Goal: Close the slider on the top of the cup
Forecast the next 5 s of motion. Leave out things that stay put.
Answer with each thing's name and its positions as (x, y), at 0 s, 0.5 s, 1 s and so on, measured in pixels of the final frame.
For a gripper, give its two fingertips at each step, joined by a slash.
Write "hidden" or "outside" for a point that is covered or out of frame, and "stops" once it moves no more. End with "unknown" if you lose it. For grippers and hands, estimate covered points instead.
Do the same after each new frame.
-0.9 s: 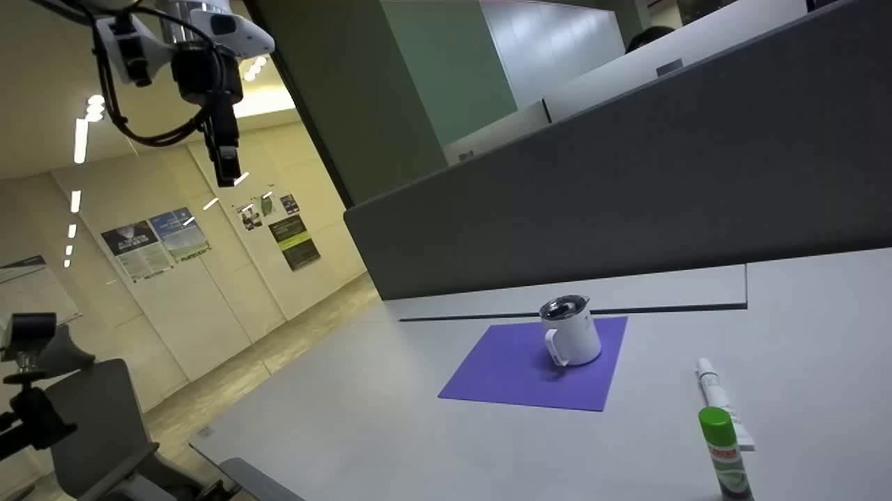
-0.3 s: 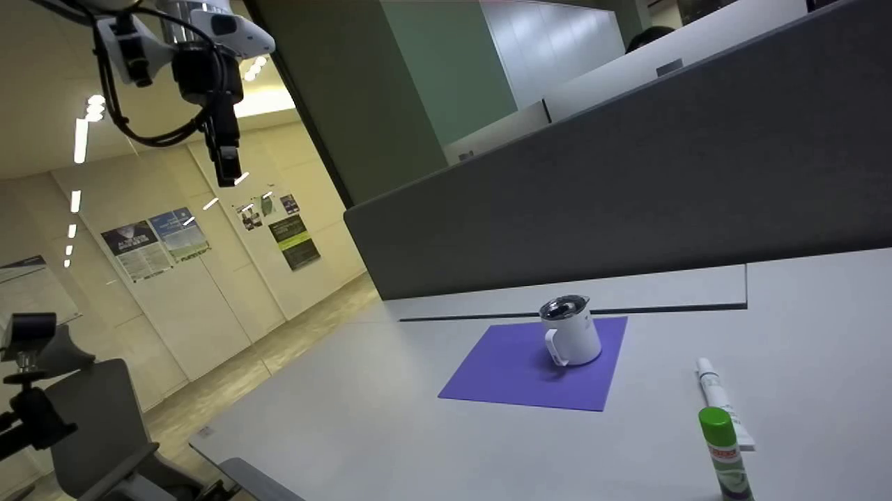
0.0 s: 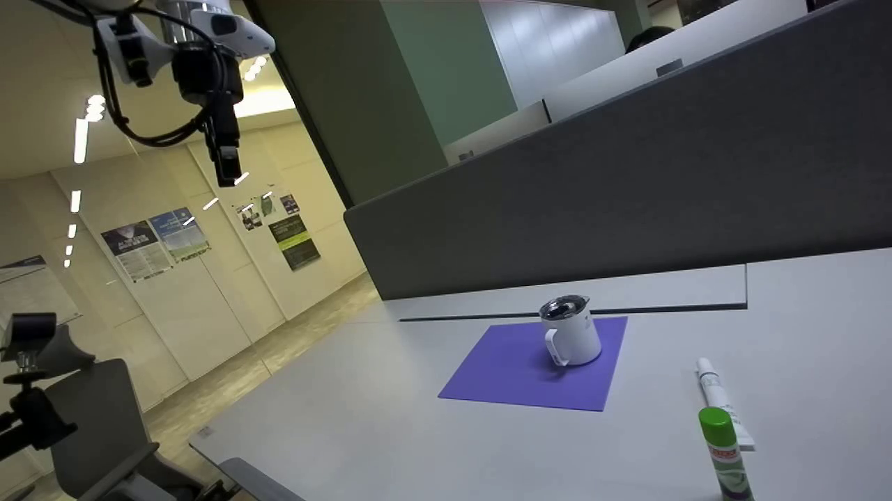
black two-finger gripper: (226, 185)/(234, 177) (255, 180)/(270, 164) (358, 152)/(383, 114) (403, 135)/(428, 92) (407, 132)/(432, 89) (438, 114)/(467, 75) (484, 148)/(521, 119) (506, 195)/(546, 173) (517, 218)/(559, 198) (522, 225)/(560, 206) (544, 255)/(567, 245)

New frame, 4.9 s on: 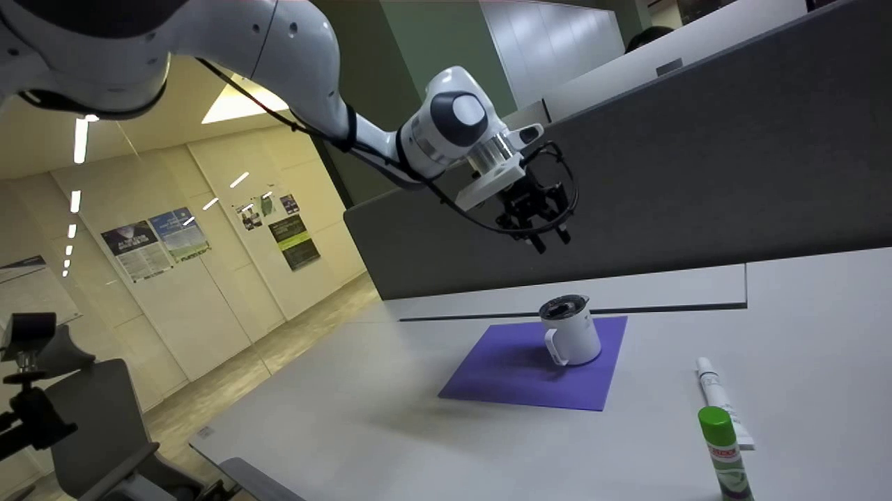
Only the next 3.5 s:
black two-finger gripper: (542, 252)/(567, 242) (553, 274)/(569, 268) (564, 296)/(570, 293) (563, 306)/(567, 303) (558, 307)/(564, 306) (551, 290)/(561, 288) (543, 270)/(558, 266) (537, 253)/(556, 249)

